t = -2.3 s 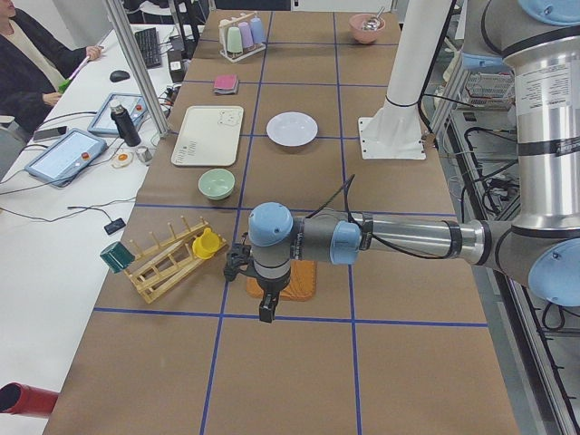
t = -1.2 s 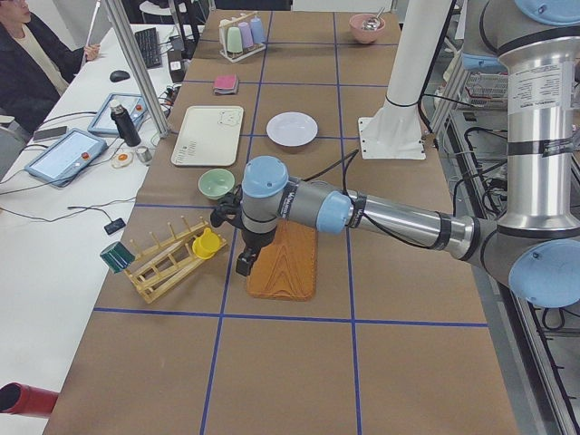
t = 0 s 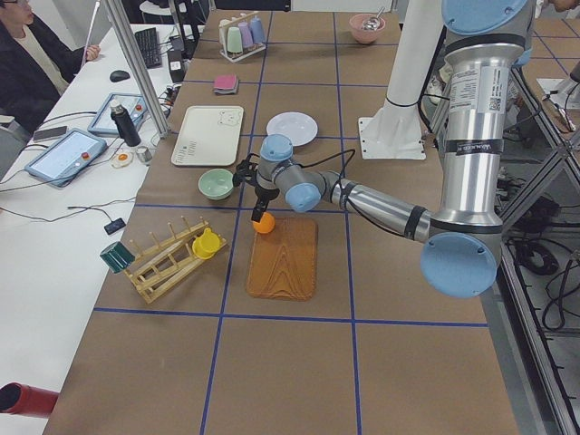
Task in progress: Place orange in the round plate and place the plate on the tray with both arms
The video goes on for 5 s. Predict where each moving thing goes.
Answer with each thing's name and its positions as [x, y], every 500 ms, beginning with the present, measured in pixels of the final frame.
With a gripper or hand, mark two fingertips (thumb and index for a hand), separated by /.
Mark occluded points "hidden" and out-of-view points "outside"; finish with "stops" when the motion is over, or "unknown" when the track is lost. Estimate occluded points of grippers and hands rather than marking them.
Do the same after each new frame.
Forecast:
orange: [264, 223] [264, 223] [264, 223] [264, 221] [264, 209] [271, 180] [279, 150] [287, 124] [290, 128] stops
robot's left gripper: [257, 221]/[267, 200] [257, 225]/[267, 206] [257, 230]/[266, 212] [259, 233]/[267, 216] [259, 219]/[267, 203] [260, 173]/[265, 159] [276, 137]/[279, 124] [286, 133]/[287, 121] [289, 134]/[291, 120] [274, 137]/[279, 123] [245, 168]/[257, 154]
robot's right gripper: [287, 13]/[286, 5] [287, 13]/[286, 5] [287, 13]/[286, 5] [287, 13]/[286, 5] [287, 13]/[286, 5] [284, 16]/[283, 9] [278, 29]/[279, 21] [273, 37]/[275, 30] [271, 42]/[273, 36] [268, 52]/[273, 48] [273, 63]/[283, 64]

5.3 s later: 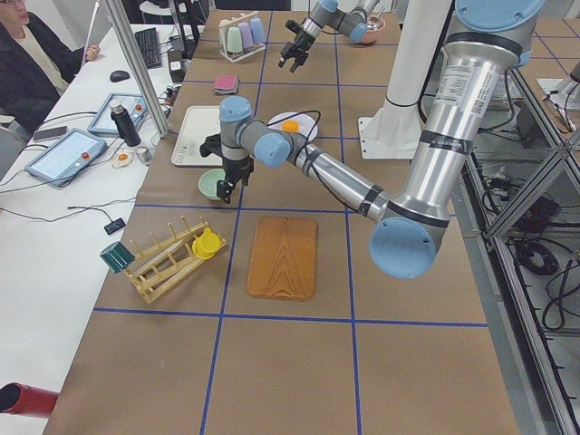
orange: [290, 128] [290, 128] [290, 128] [290, 128] [288, 128] [280, 130] [272, 131] [250, 128] [228, 125] [212, 123] [208, 124]
round white plate: [292, 129] [292, 129] [292, 129] [292, 129] [290, 129] [285, 128] [279, 128] [258, 126] [236, 124] [220, 123] [216, 124]
robot's left gripper: [227, 204]/[244, 188] [219, 272]/[236, 246] [224, 289]/[239, 259] [228, 292]/[241, 262] [231, 294]/[244, 264] [231, 295]/[244, 265] [231, 294]/[244, 264] [229, 290]/[243, 260] stops
robot's right gripper: [280, 69]/[291, 73] [292, 75]/[303, 82] [302, 96]/[313, 104] [303, 110]/[314, 117] [299, 117]/[308, 123] [299, 122]/[301, 124] [292, 116]/[293, 117] [280, 104]/[281, 105] [259, 103]/[260, 104] [232, 114]/[232, 114] [221, 116]/[221, 116]

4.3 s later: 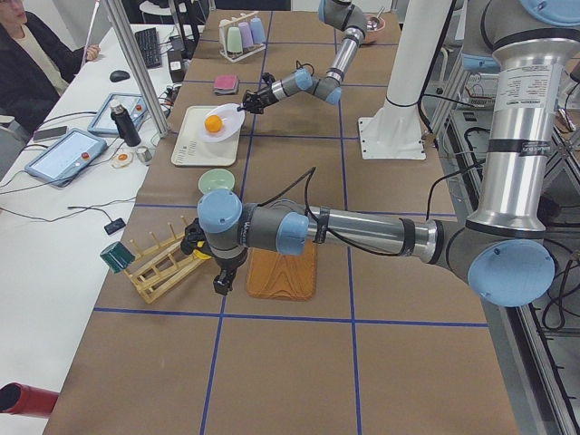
round white plate: [222, 122] [218, 124] [213, 125] [209, 127] stops
human hand on the left: outside outside outside outside outside outside [48, 72]/[56, 75] [50, 69]/[59, 72] [56, 72]/[65, 75] [63, 74]/[71, 78] [63, 74]/[71, 78]
human hand on the right: [86, 51]/[88, 57] [86, 50]/[88, 56] [85, 49]/[87, 56] [84, 48]/[86, 54] [73, 39]/[74, 45] [54, 25]/[57, 31] [43, 15]/[46, 22] [50, 15]/[52, 22] [51, 12]/[53, 19] stops
robot's left gripper: [229, 288]/[243, 259] [229, 288]/[243, 258] [229, 288]/[244, 259] [239, 300]/[251, 270] [255, 320]/[264, 288] [261, 325]/[270, 293] [278, 318]/[286, 286] stops
robot's right gripper: [239, 111]/[240, 112] [223, 116]/[223, 116] [223, 114]/[225, 115] [230, 98]/[242, 107] [233, 70]/[247, 74] [246, 43]/[255, 38] [273, 18]/[274, 9] [292, 5]/outside [296, 6]/outside [299, 9]/[297, 2] [300, 10]/[298, 3]

